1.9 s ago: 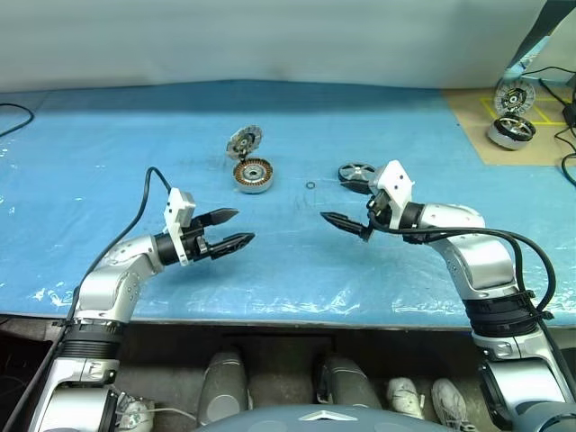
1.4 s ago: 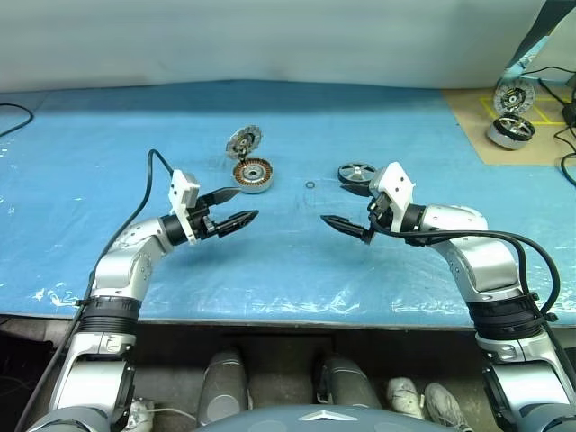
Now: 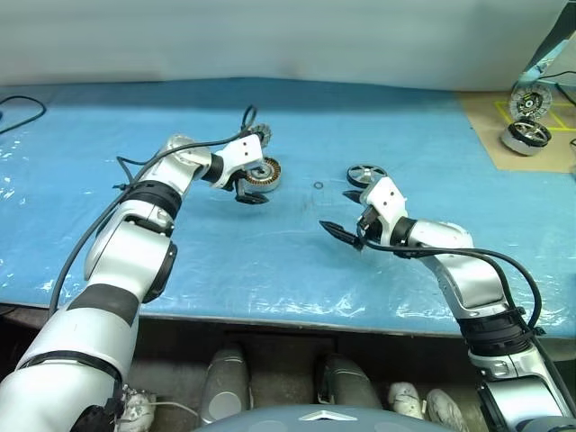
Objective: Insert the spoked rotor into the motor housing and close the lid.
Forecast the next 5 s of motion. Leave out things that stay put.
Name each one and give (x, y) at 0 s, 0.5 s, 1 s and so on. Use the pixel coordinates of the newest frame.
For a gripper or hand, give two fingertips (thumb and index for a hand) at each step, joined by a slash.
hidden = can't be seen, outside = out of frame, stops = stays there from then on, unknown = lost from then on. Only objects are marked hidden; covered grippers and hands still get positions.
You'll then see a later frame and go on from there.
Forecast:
motor housing with attached lid: (259, 161) (263, 160) (262, 160) (260, 160) (259, 175) (257, 189) (254, 196) (250, 196) (246, 195) stops
spoked rotor: (366, 176) (370, 177) (370, 177) (370, 177) (370, 177) (370, 177) (368, 177) (364, 175) (359, 173) stops
left gripper: (263, 168)/(270, 201) (252, 162)/(257, 185) (256, 166)/(263, 193) (251, 172)/(257, 192) (251, 189)/(253, 207) (251, 206)/(248, 222) (244, 220)/(240, 236) (229, 232)/(230, 250) (214, 245)/(219, 264) (216, 244)/(226, 259) (221, 241)/(232, 256)
right gripper: (342, 193)/(319, 221) (347, 202)/(322, 229) (356, 212)/(327, 235) (360, 212)/(329, 234) (360, 213)/(330, 235) (360, 214)/(330, 236) (341, 212)/(318, 238) (302, 204)/(295, 237) (262, 195)/(272, 237) (250, 198)/(267, 235) (247, 201)/(259, 229)

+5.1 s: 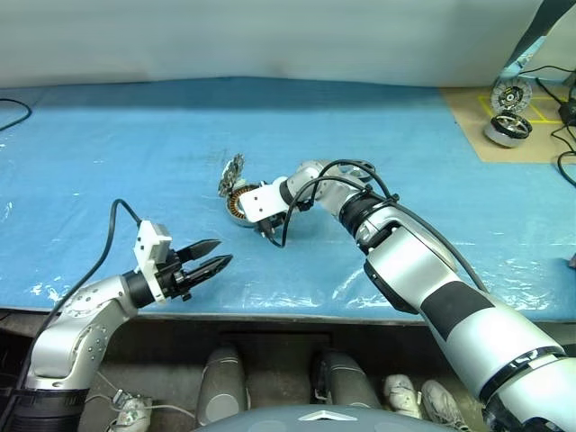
motor housing with attached lid: (245, 195) (243, 194) (241, 193) (241, 193) (241, 193) (241, 193) (241, 193) (242, 193) (283, 198) (293, 215) (289, 215)
left gripper: (221, 241)/(233, 256) (225, 241)/(237, 256) (228, 240)/(239, 256) (227, 240)/(238, 256) (227, 242)/(238, 258) (227, 243)/(239, 258) (229, 245)/(239, 261) (229, 247)/(240, 263) (245, 246)/(255, 262) (259, 250)/(268, 268) (256, 253)/(264, 270)
right gripper: (247, 202)/(257, 228) (242, 202)/(250, 220) (240, 203)/(245, 216) (242, 203)/(247, 216) (242, 202)/(248, 217) (243, 193)/(248, 223) (245, 196)/(255, 228) (243, 203)/(250, 220) (278, 208)/(282, 221) (285, 225)/(287, 238) (283, 223)/(281, 239)

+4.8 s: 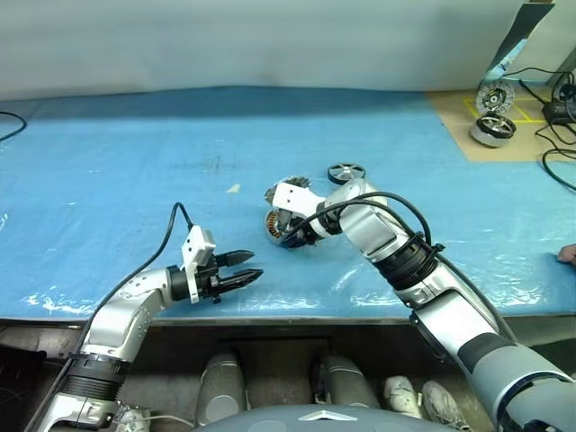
spoked rotor: (346, 174) (349, 172) (352, 172) (354, 172) (353, 172) (352, 172) (352, 173) (354, 174) (366, 177) (373, 179) (371, 179)
right gripper: (278, 227)/(280, 240) (291, 217)/(284, 238) (324, 191)/(314, 210) (323, 177)/(314, 186) (303, 179)/(298, 187) (295, 180)/(296, 191) (296, 183)/(299, 193) (296, 184)/(299, 193) (295, 184)/(297, 193) (290, 180)/(291, 191) (280, 178)/(281, 189)
human hand: (568, 262)/(558, 257) (570, 264)/(564, 261) (572, 266)/(568, 262) (573, 267)/(569, 263) (572, 266)/(568, 263) (521, 230)/(508, 222) (348, 179)/(338, 176) (303, 172)/(298, 168) (403, 188)/(404, 181) (526, 267)/(524, 260) (494, 248)/(490, 241)

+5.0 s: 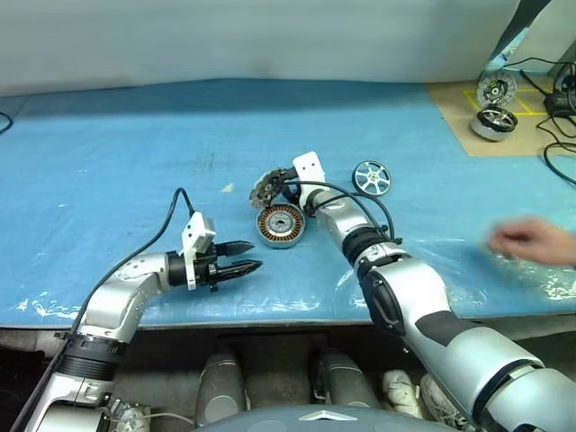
spoked rotor: (371, 179) (376, 181) (377, 181) (377, 181) (377, 182) (378, 182) stops
small dark ring washer: hidden hidden hidden hidden hidden hidden hidden hidden hidden (288, 214) (276, 221)
left gripper: (256, 246)/(263, 263) (256, 242)/(264, 259) (263, 240)/(270, 257) (262, 243)/(269, 260) (261, 245)/(268, 262) (262, 243)/(269, 260) (266, 242)/(273, 259) (270, 242)/(276, 259) (266, 245)/(272, 262) (256, 248)/(262, 266) (245, 233)/(255, 251)
right gripper: (280, 178)/(281, 189) (284, 177)/(284, 187) (296, 177)/(294, 183) (296, 189)/(294, 193) (297, 201)/(294, 204) (299, 204)/(297, 207) (305, 202)/(303, 206) (319, 203)/(316, 207) (319, 207)/(318, 213) (290, 210)/(289, 217) (277, 217)/(276, 223)
human hand: (494, 248)/(490, 241) (288, 166)/(279, 162) (396, 144)/(385, 148) outside outside outside outside outside outside outside outside

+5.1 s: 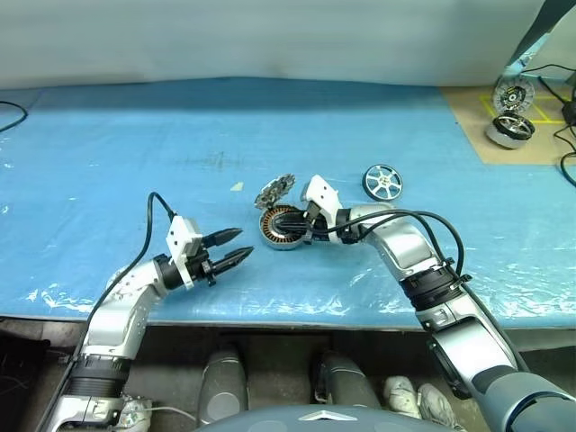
left gripper: (243, 229)/(254, 247) (245, 226)/(258, 239) (254, 231)/(265, 247) (243, 228)/(255, 244) (248, 240)/(259, 257) (248, 246)/(259, 264) (231, 239)/(241, 256) (239, 241)/(250, 259) (256, 239)/(268, 257) (256, 244)/(267, 260) (254, 245)/(265, 261)

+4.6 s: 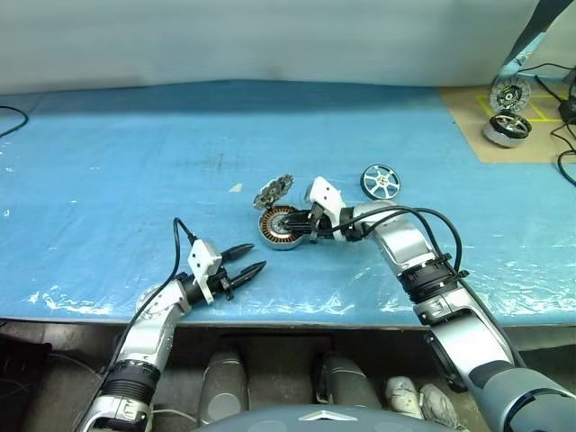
right gripper: (283, 219)/(282, 226) (281, 220)/(280, 227) (279, 220)/(278, 228) (278, 219)/(277, 227) (279, 219)/(278, 226) (280, 219)/(279, 226) (281, 219)/(280, 226) (281, 218)/(280, 225) (280, 211)/(277, 229) stops

